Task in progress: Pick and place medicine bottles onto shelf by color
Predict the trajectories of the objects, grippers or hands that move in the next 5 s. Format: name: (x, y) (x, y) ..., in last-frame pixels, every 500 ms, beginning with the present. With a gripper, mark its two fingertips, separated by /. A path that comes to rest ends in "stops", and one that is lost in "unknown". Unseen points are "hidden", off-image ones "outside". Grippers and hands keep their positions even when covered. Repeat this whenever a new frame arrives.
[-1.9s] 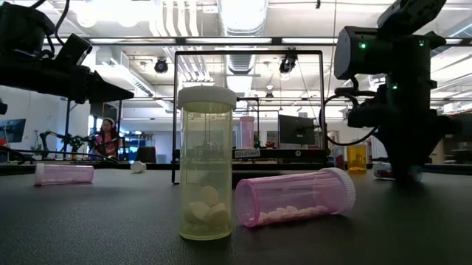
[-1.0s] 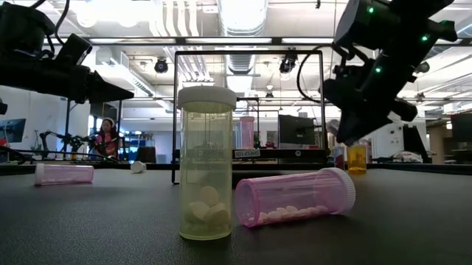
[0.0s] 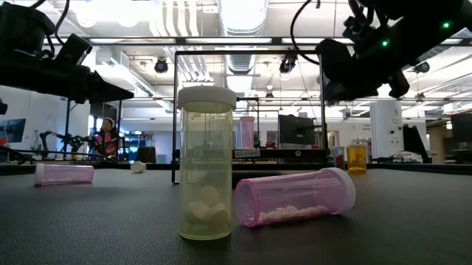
blue bottle with red pills: (330, 91) (317, 76) (304, 61) (298, 60) (302, 81) (299, 97) (291, 110) (284, 121) (278, 124) (277, 128) (274, 126)
right gripper: (322, 96)/(329, 102) (309, 80)/(316, 86) (297, 63)/(303, 70) (291, 62)/(296, 69) (295, 84)/(299, 90) (292, 101)/(295, 105) (284, 114)/(287, 118) (276, 125)/(280, 129) (271, 130)/(275, 132) (269, 134)/(274, 135) (267, 132)/(271, 134)

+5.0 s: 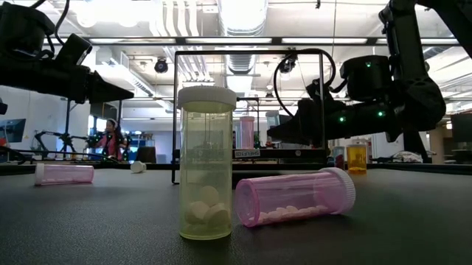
blue bottle with red pills: (274, 126) (274, 127) (274, 128) (274, 131) (275, 133) (275, 134) stops

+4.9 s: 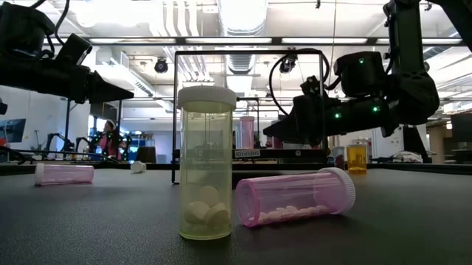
right gripper: (263, 132)/(271, 134) (260, 130)/(272, 135) (260, 130)/(272, 135) (260, 129)/(272, 133) (258, 120)/(271, 125) (265, 90)/(275, 101) (292, 98)/(308, 107) (309, 114)/(329, 119) (327, 119)/(349, 122) (346, 126)/(370, 132) (344, 127)/(368, 133)

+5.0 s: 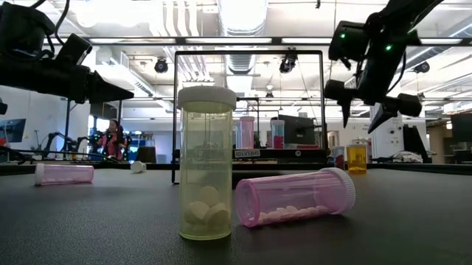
orange bottle with white cap: (357, 157) (357, 157) (357, 157) (357, 157) (357, 157) (356, 157) (349, 154) (329, 141) (309, 134) (292, 130) (285, 131)
right gripper: (344, 127)/(368, 133) (344, 130)/(369, 132) (344, 139)/(368, 137) (343, 146)/(370, 144) (342, 150)/(372, 150) (341, 154)/(368, 156) (339, 152)/(359, 154) (320, 141)/(337, 141) (300, 132)/(317, 132) (283, 126)/(299, 126) (276, 128)/(291, 128)

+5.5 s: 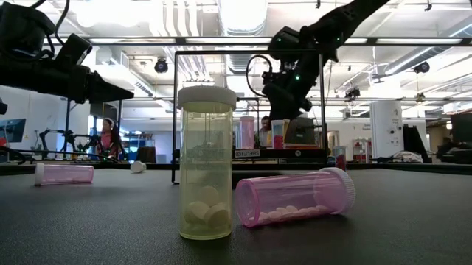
orange bottle with white cap: (278, 132) (272, 136) stops
right gripper: (269, 130)/(282, 130) (263, 136)/(277, 136) (262, 138)/(276, 138) (261, 137)/(276, 137) (259, 136)/(276, 136) (262, 131)/(280, 132) (279, 125)/(295, 125) (286, 120)/(300, 122) (282, 129)/(296, 130) (279, 133)/(291, 135) (270, 137)/(284, 138)

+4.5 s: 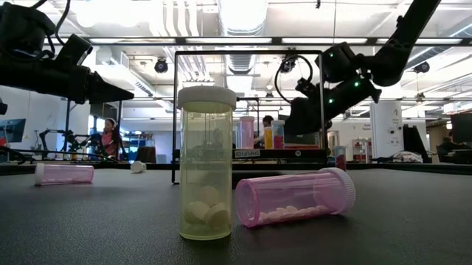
right gripper: (279, 133)/(291, 135) (270, 137)/(284, 138) (262, 141)/(277, 141) (260, 138)/(276, 138) (258, 138)/(274, 138) (257, 136)/(273, 136) (256, 134)/(271, 135) (256, 135)/(270, 135) (255, 136)/(270, 136) stops

